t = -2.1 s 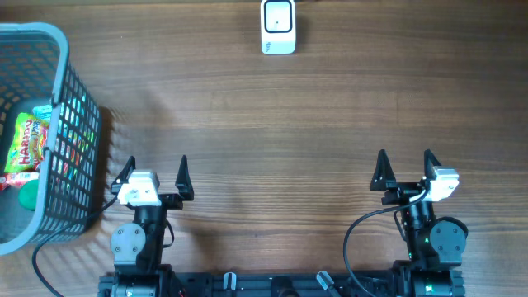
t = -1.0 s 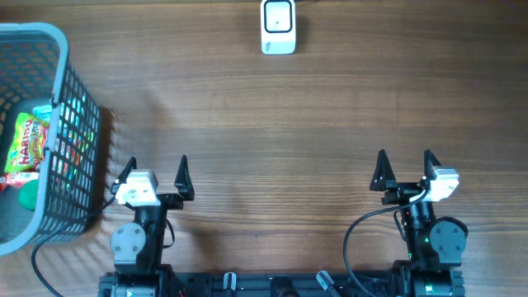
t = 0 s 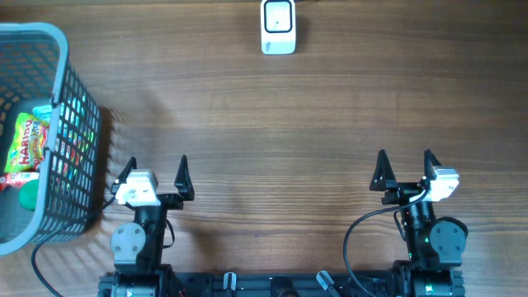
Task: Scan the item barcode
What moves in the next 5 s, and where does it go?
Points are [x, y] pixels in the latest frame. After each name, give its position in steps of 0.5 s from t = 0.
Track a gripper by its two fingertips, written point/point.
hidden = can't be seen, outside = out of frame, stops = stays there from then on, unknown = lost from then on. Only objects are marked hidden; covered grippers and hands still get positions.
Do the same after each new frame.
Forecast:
robot's left gripper: [137, 158]/[181, 157] [138, 158]/[182, 157] [153, 157]/[195, 163] [134, 126]/[182, 128] [154, 117]/[197, 115] [121, 93]/[167, 79] [76, 99]/[120, 70] outside [20, 189]/[24, 143] [39, 218]/[37, 177] [47, 211]/[44, 188]

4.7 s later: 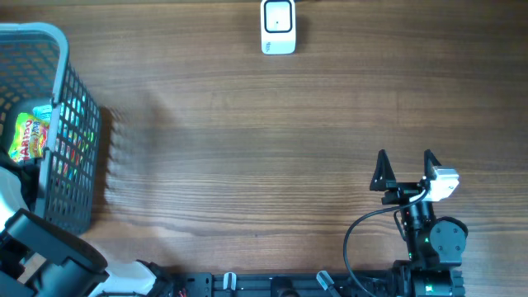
robot's left gripper: [45, 219]/[42, 178] [51, 208]/[48, 187] outside [261, 113]/[281, 102] [266, 139]/[287, 132] [262, 145]/[285, 128] [166, 95]/[202, 56] outside outside outside [25, 200]/[15, 162]

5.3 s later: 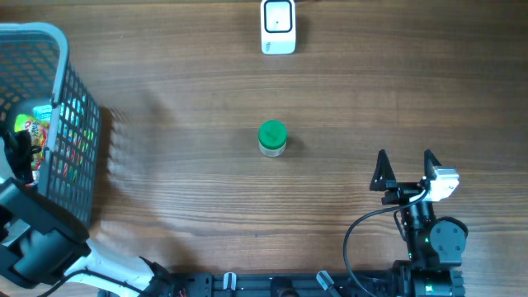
small red and white pack: [23, 180] hidden hidden [45, 63] hidden hidden hidden [220, 163] stops
Haribo candy bag: [45, 147] [45, 147] [45, 147] [45, 147] [45, 147] [45, 147] [45, 147] [45, 147] [47, 147] [53, 151] [56, 156]
robot's left gripper: [29, 196]/[25, 157] [41, 188]/[40, 178] [21, 175]/[21, 174] [73, 79]/[73, 79] [220, 140]/[221, 140] [228, 167]/[239, 161] [209, 145]/[249, 128] [7, 144]/[20, 85] [21, 166]/[17, 121] [59, 172]/[66, 142] [71, 160]/[71, 160]

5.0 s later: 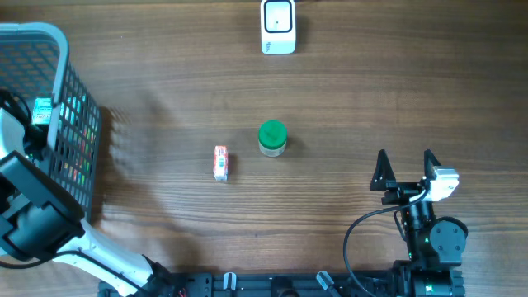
Haribo candy bag: [56, 157] [56, 149] [56, 141] [58, 150] [58, 151] [56, 147] [52, 144] [55, 150] [53, 150] [48, 156] [37, 144]
robot's left gripper: [70, 158]/[70, 158] [30, 159]/[37, 116] [84, 172]/[88, 154] [75, 155]/[75, 155] [54, 169]/[63, 128] [69, 171]/[72, 132] [79, 169]/[80, 130] [63, 193]/[59, 152] [69, 191]/[67, 152] [64, 161]/[64, 159] [54, 160]/[54, 160]

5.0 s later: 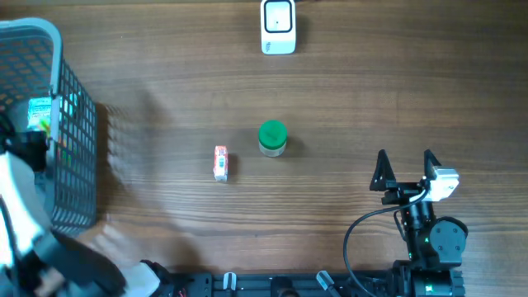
green-lidded jar: [272, 138] [272, 138] [272, 138] [272, 138] [272, 138] [272, 138] [284, 142] [297, 147] [304, 150] stops
small red and white pack: [220, 163] [220, 163] [220, 163] [221, 164] [224, 164] [241, 168] [248, 173] [257, 178] [262, 181] stops
Haribo candy bag: [36, 144] [37, 117] [85, 80] [201, 106] [196, 155] [208, 153] [225, 147] [242, 140] [252, 136] stops
robot's left gripper: [48, 157]/[48, 156] outside [69, 92]/[69, 92] [185, 127]/[185, 127] [187, 156]/[187, 156] [203, 153]/[203, 153] [256, 146]/[257, 146] [129, 62]/[175, 36] [1, 138]/outside [47, 140]/[41, 102] [53, 124]/[53, 85]

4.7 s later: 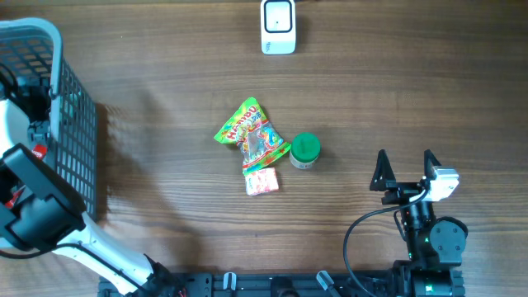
teal packet: [52, 107] hidden [2, 91] [220, 98] [350, 118] [349, 139] stops
robot's left gripper: [51, 126]/[48, 87] [59, 125]/[59, 96] outside [226, 48]/[226, 48] [352, 137]/[353, 137] [344, 114]/[374, 112] [60, 71]/[101, 25] outside [31, 187]/[22, 151] [35, 187]/[32, 173] [44, 199]/[44, 199]

